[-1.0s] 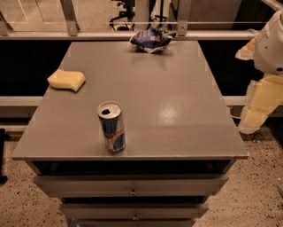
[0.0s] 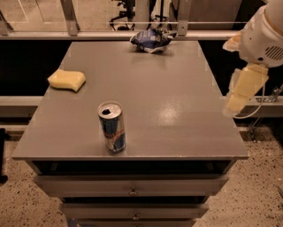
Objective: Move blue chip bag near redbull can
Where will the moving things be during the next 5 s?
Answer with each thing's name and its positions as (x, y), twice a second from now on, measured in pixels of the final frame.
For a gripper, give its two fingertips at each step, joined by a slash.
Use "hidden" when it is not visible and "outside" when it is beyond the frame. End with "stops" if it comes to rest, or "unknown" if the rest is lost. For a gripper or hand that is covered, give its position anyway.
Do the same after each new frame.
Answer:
blue chip bag: (152, 41) (152, 41) (152, 41) (152, 41) (152, 41) (152, 41) (152, 41) (151, 41) (148, 40) stops
robot gripper with yellow fingers: (228, 114)/(224, 47) (215, 100)/(216, 39) (202, 86)/(209, 31) (187, 74)/(200, 25) (171, 64)/(187, 23) (158, 56)/(171, 25) (147, 52)/(158, 26) (143, 51)/(152, 28) (145, 49)/(149, 31) (152, 41)/(152, 34) (157, 36)/(156, 32)

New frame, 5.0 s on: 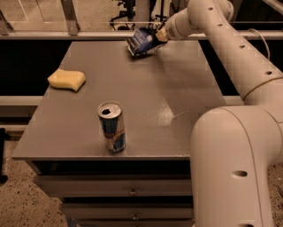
blue chip bag: (146, 41) (144, 42) (145, 48) (147, 57) (150, 69) (150, 81) (147, 92) (144, 99) (142, 105) (144, 107) (145, 107)
robot gripper with yellow fingers: (157, 36)/(156, 32) (156, 37)/(156, 33) (159, 42)/(159, 38) (164, 49)/(163, 44) (168, 59)/(167, 54) (170, 70)/(169, 65) (167, 80)/(166, 75) (162, 87)/(162, 81) (159, 92)/(159, 86) (161, 106)/(159, 77) (175, 110)/(176, 68)

